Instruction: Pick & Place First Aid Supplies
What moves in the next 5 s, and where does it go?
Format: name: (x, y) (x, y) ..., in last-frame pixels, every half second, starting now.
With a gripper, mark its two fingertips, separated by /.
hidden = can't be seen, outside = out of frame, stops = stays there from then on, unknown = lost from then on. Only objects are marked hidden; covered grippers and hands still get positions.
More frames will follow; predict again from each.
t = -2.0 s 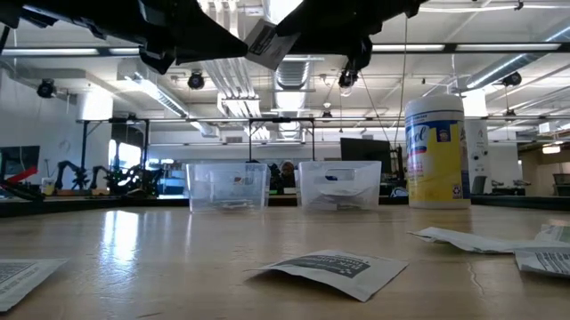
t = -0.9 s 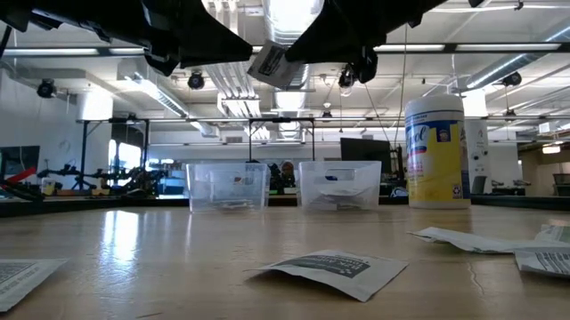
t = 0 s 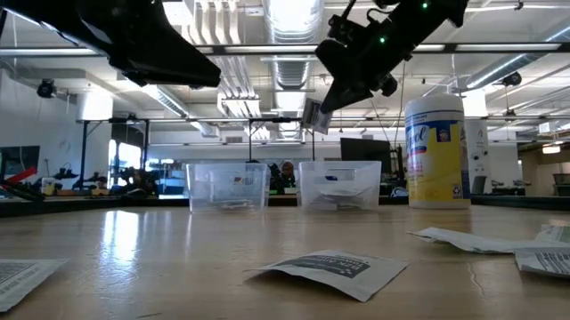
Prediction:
white antiseptic wipe packet: (317, 116) (329, 145) (330, 152) (333, 168) (338, 188) stops
white packet with black text: (7, 279) (7, 279) (7, 279) (7, 279) (7, 279) (7, 279) (7, 279) (7, 279) (41, 269) (74, 259) (74, 259)
robot's left gripper: (216, 80)/(218, 73) (204, 81)/(199, 70) (183, 82)/(170, 66) (81, 114)/(42, 88) outside outside outside outside (47, 253)/(26, 252) (141, 223)/(146, 221) (163, 188)/(169, 184)
robot's right gripper: (322, 110)/(322, 110) (333, 138)/(333, 138) (333, 145)/(333, 145) (335, 147)/(336, 147) (330, 142)/(338, 146) (320, 104)/(325, 111) (335, 58)/(337, 68) (341, 48)/(341, 57) (339, 45)/(340, 54) (347, 36)/(347, 47) (341, 56)/(341, 65)

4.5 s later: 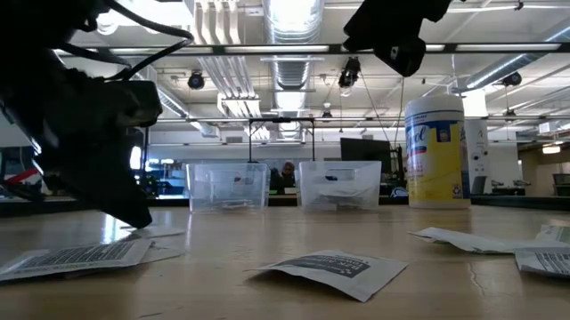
white wrapped bandage: (153, 231) (156, 230) (158, 229) (160, 228) (160, 228) (160, 228) (160, 228) (160, 228) (159, 228) (159, 219) (162, 197)
robot's left gripper: (141, 223)/(146, 221) (163, 188)/(169, 184) (129, 193)/(135, 190) (141, 208)/(148, 207) (140, 214)/(147, 212) (134, 200)/(142, 196) (134, 214)/(143, 210) (135, 216)/(145, 211) (116, 244)/(125, 247) (117, 245)/(120, 246) (123, 241)/(123, 241)
robot's right gripper: (347, 36)/(347, 47) (341, 56)/(341, 65) (341, 78)/(341, 87) (338, 75)/(339, 83) stops

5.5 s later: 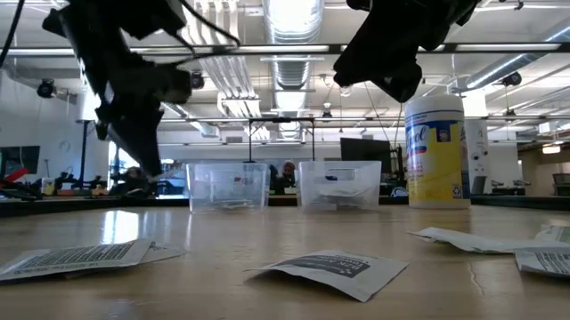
white wrapped bandage: (166, 174) (206, 116) (218, 131) (224, 164) (227, 191) (228, 199) stops
robot's left gripper: (156, 175)/(156, 175) (188, 118)/(188, 118) (201, 121)/(201, 121) (212, 162)/(212, 162) (214, 165)/(216, 165) (211, 151)/(219, 153) (210, 116)/(215, 113) (146, 90)/(138, 80) (92, 99)/(77, 88) (89, 115)/(76, 105) (87, 115)/(74, 105)
robot's right gripper: (337, 72)/(337, 80) (338, 72)/(338, 79) (338, 72)/(338, 79) (339, 73)/(338, 80) (365, 63)/(363, 72) (420, 27)/(416, 38) (497, 78)/(493, 87) (506, 124)/(504, 130) outside outside outside

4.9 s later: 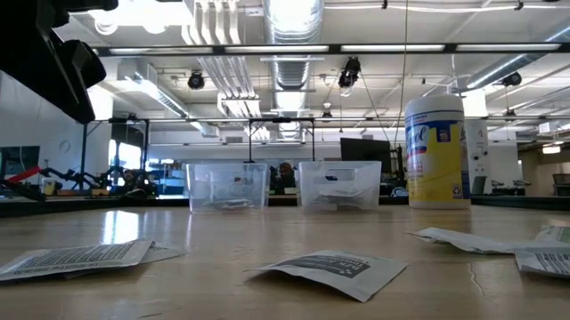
white packet with black text: (557, 261) (557, 261) (557, 261) (557, 261) (557, 257) (558, 251) (559, 216) (540, 156) (426, 74) (336, 65) (341, 109)
robot's right gripper: outside outside outside outside outside outside outside outside (448, 57)/(448, 57) (348, 47)/(348, 47) (342, 90)/(343, 90)

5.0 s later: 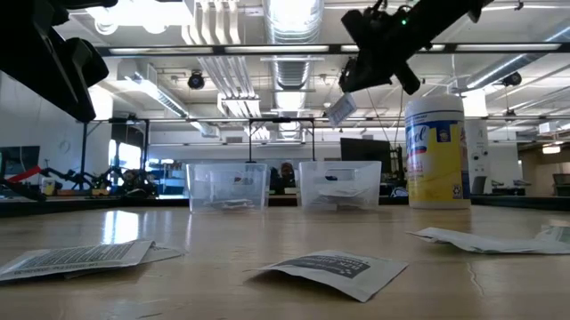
white packet with black text: (341, 109) (340, 156) (338, 188) stops
robot's left gripper: (87, 113)/(74, 103) (88, 113)/(74, 104) (88, 113)/(74, 104) (93, 114)/(69, 98) (95, 113)/(70, 92) (95, 112)/(71, 91) (95, 112)/(71, 90) (96, 112)/(72, 90) (102, 110)/(80, 90) stops
robot's right gripper: (342, 90)/(343, 90) (340, 135)/(340, 135) (339, 134)/(340, 134) (337, 66)/(340, 74) (424, 23)/(423, 34) outside outside (565, 173)/outside (556, 202)/(562, 214) (557, 225)/(563, 234) (557, 255)/(564, 258)

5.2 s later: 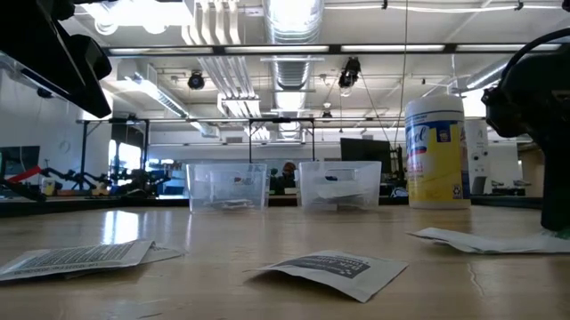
green-striped wrapped bandage: (558, 238) (555, 219) (535, 168) (455, 68) (375, 1) (324, 20) (270, 3) (267, 13) (256, 50) (233, 57) (224, 85)
robot's left gripper: (103, 109)/(81, 88) (104, 109)/(82, 88) (138, 111)/(128, 93) (204, 59)/(198, 28) (240, 6)/outside (260, 9)/outside (281, 26)/outside (280, 7)/(279, 1) (272, 30)/(272, 30) (240, 50)/(240, 50) (227, 80)/(227, 80)
robot's right gripper: (559, 257)/(563, 259) (559, 234)/(559, 234) (530, 149)/(530, 149) (460, 54)/(460, 54) outside (350, 10)/(350, 10) outside outside outside (342, 11)/(348, 24) (347, 26)/(351, 39)

